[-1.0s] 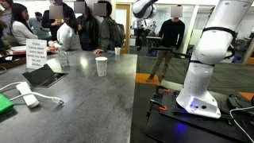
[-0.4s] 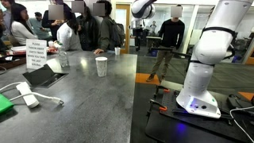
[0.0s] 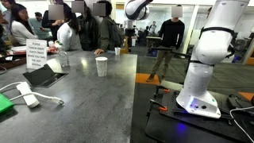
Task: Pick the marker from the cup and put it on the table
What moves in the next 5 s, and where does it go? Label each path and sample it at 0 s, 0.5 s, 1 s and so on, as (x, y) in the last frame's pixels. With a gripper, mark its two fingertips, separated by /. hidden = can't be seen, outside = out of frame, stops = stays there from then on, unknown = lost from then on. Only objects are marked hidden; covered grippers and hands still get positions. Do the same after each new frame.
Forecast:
gripper: (129, 50)/(129, 52) (116, 50)/(119, 53) (105, 52)/(110, 54) (103, 56)/(108, 57) (101, 58)/(105, 59) (103, 59)/(106, 60) (102, 62)/(105, 63) (102, 61)/(105, 62) (101, 60)/(104, 61) (99, 62)/(102, 62) (100, 62)/(102, 62)

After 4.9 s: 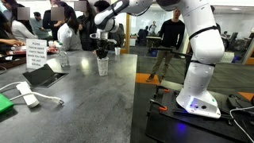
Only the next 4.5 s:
marker with blue cap: hidden hidden (102, 57) (102, 47) (107, 51) (113, 59) (119, 66) (119, 68) stops
gripper: (100, 62)/(102, 63) (100, 61)/(102, 61) (100, 54)/(101, 54) (99, 42)/(101, 42) (109, 41)/(110, 41) (114, 56)/(114, 56) (117, 62)/(116, 62) (118, 61)/(116, 62) (115, 48)/(110, 50) (110, 41)/(106, 42)

